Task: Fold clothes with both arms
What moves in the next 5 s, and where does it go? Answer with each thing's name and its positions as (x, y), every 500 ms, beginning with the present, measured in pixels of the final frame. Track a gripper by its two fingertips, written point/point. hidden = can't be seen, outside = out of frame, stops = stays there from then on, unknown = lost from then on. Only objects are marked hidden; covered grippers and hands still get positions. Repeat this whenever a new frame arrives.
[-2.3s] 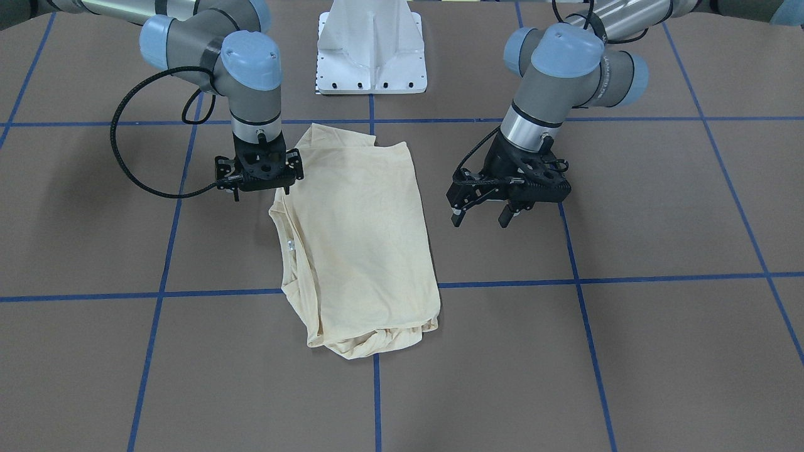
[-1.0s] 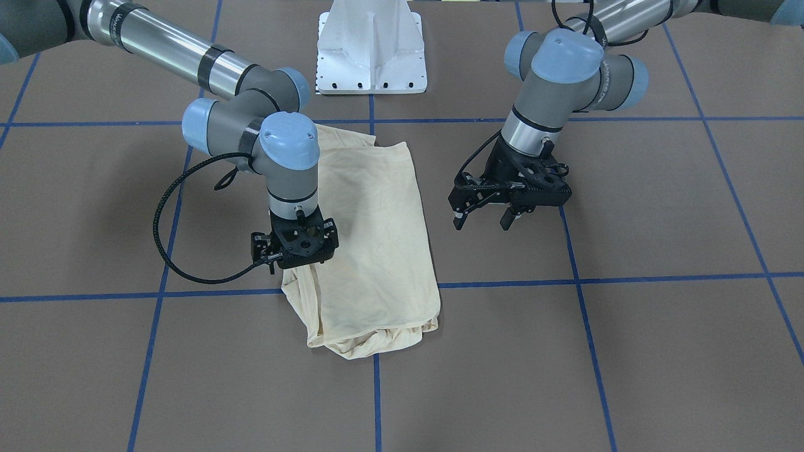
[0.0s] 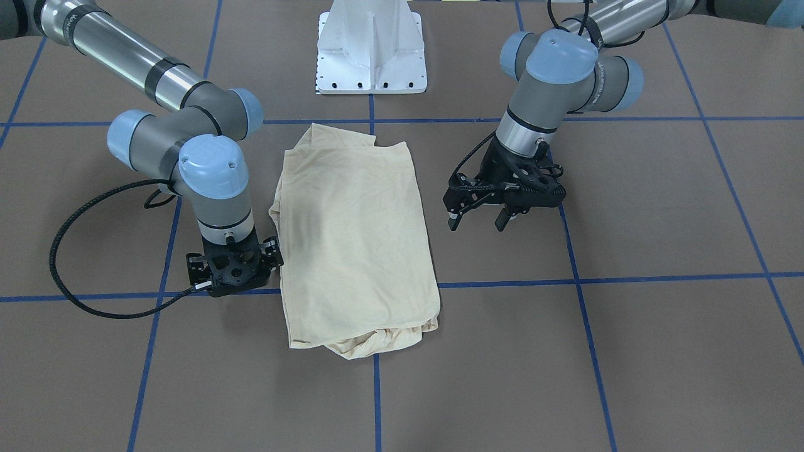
robot's left gripper: (496, 229)/(453, 228) (488, 220)/(444, 218) (434, 167)/(397, 166) (419, 142)/(387, 143) (416, 139)/(385, 143) (412, 144)/(383, 148) (410, 147)/(384, 151) (410, 149)/(384, 153) (407, 151)/(382, 155) (405, 152)/(383, 156) (393, 155)/(393, 155)
robot's right gripper: (265, 278)/(217, 289) (258, 254)/(207, 268) (256, 206)/(206, 216) (258, 184)/(210, 193) stops

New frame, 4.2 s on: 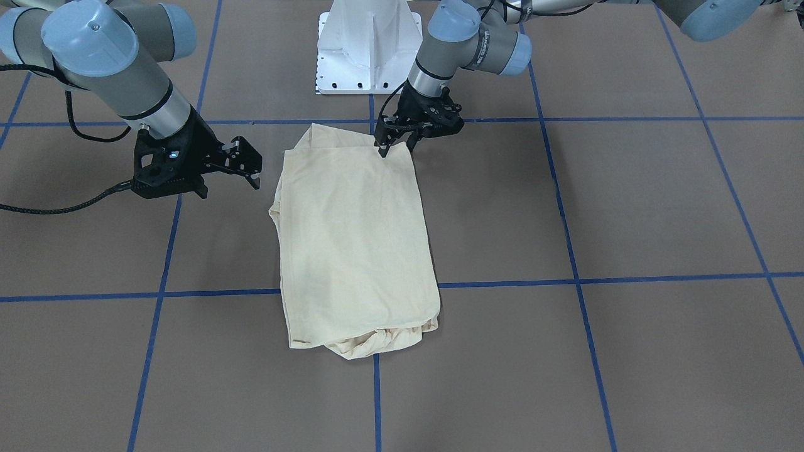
robot's right gripper: (257, 186)/(209, 195) (257, 185)/(209, 194) (258, 183)/(210, 192) (283, 173)/(238, 175) (315, 156)/(276, 148) (324, 147)/(290, 133) (323, 154)/(290, 139) (328, 159)/(294, 144) (325, 160)/(292, 145) (320, 160)/(295, 148) (313, 157)/(302, 151)

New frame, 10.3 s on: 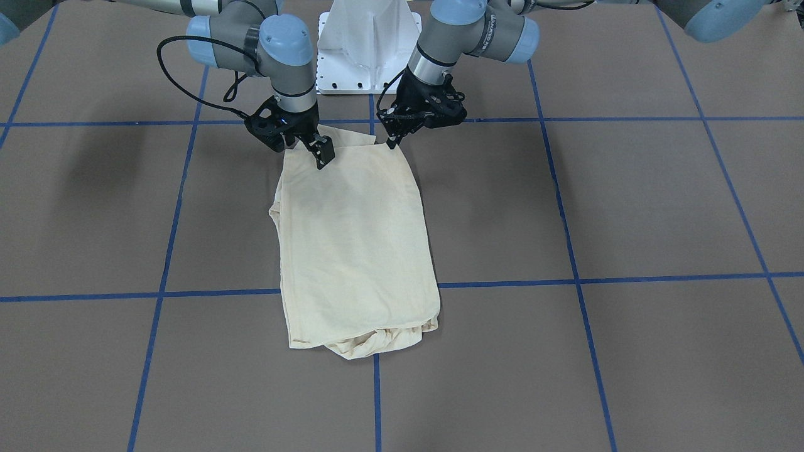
robot's left gripper: (391, 147)/(390, 148) (391, 148)/(391, 148) (391, 148)/(390, 148) (391, 148)/(391, 148) (392, 148)/(391, 148) (392, 148)/(391, 148) (392, 148)/(391, 148) (391, 148)/(390, 148) (388, 145)/(388, 145) (389, 149)/(388, 149) (398, 176)/(397, 177)
robot's right gripper: (320, 167)/(292, 146) (320, 167)/(293, 147) (319, 167)/(294, 148) (319, 166)/(297, 150) (318, 167)/(298, 151) (317, 166)/(299, 153) (315, 164)/(302, 155) (309, 160)/(307, 159) (311, 157)/(309, 156) (311, 161)/(309, 159) (312, 179)/(310, 178)

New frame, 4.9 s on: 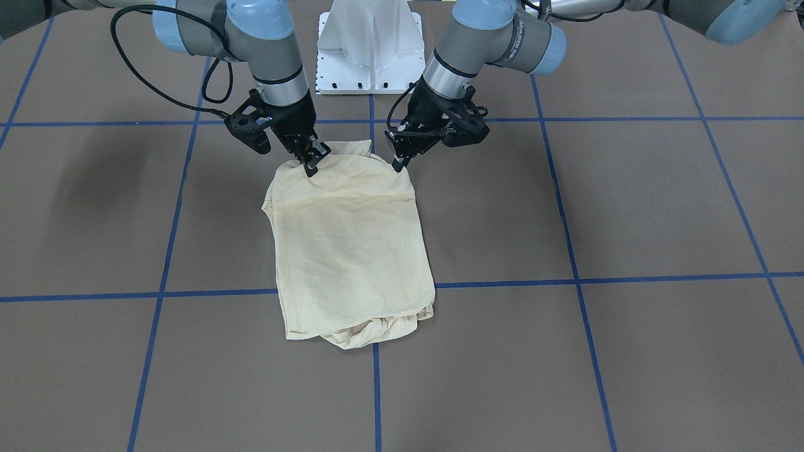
cream shirt: (350, 247) (353, 260) (355, 273) (356, 280) stops
robot's left gripper: (397, 171)/(396, 171) (405, 216)/(405, 216) (414, 249)/(413, 250) (415, 261)/(414, 262) (420, 274)/(419, 274) (430, 291)/(429, 292) (420, 292)/(419, 292) (437, 294)/(420, 301) (480, 283)/(447, 294) (514, 263)/(480, 271) (516, 262)/(483, 270)
robot's right gripper: (312, 175)/(310, 174) (320, 223)/(318, 221) (316, 258)/(314, 257) (322, 281)/(320, 279) (322, 288)/(320, 287) (318, 304)/(316, 302) (326, 305)/(323, 303) (317, 325)/(292, 305) (340, 306)/(298, 284) (376, 251)/(330, 243) (376, 251)/(328, 255)

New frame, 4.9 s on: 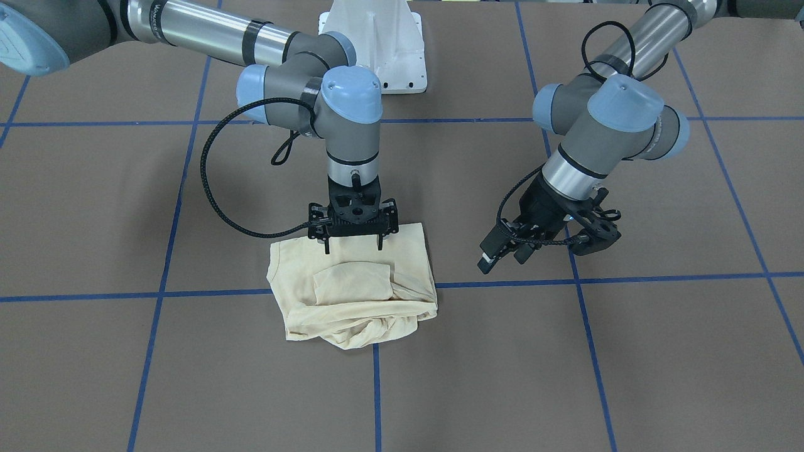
robot's left gripper: (516, 262)/(483, 270) (517, 263)/(483, 271) (517, 263)/(483, 272) (515, 263)/(482, 272) (513, 263)/(479, 271) (512, 262)/(477, 269) (512, 263)/(477, 270) (516, 266)/(481, 274) (518, 268)/(484, 277) (520, 269)/(486, 278) (532, 276)/(496, 282)
robot's right gripper: (377, 248)/(329, 252) (374, 267)/(327, 274) (373, 287)/(325, 294) (376, 289)/(329, 298) (371, 287)/(325, 295) (378, 283)/(331, 293) (367, 292)/(319, 301) (370, 283)/(324, 293) (374, 304)/(326, 313) (369, 334)/(319, 341) (353, 354)/(299, 361)

